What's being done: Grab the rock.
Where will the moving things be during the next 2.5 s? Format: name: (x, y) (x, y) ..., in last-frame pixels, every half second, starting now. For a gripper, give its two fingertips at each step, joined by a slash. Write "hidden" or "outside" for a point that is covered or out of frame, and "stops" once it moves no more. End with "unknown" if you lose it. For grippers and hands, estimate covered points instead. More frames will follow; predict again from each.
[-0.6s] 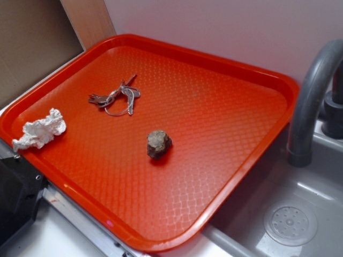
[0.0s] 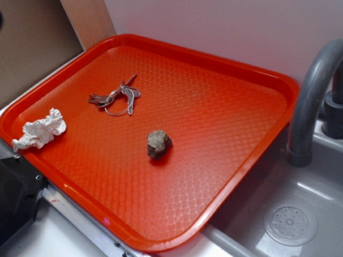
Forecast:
brown rock: (159, 145) (159, 145) (159, 145) (162, 145) (175, 146) (172, 152)
robot's right gripper: outside/(7, 14) (46, 55)/(92, 49) (120, 88)/(165, 89) (153, 125)/(196, 131) (186, 150)/(226, 159) (176, 152)/(205, 162)

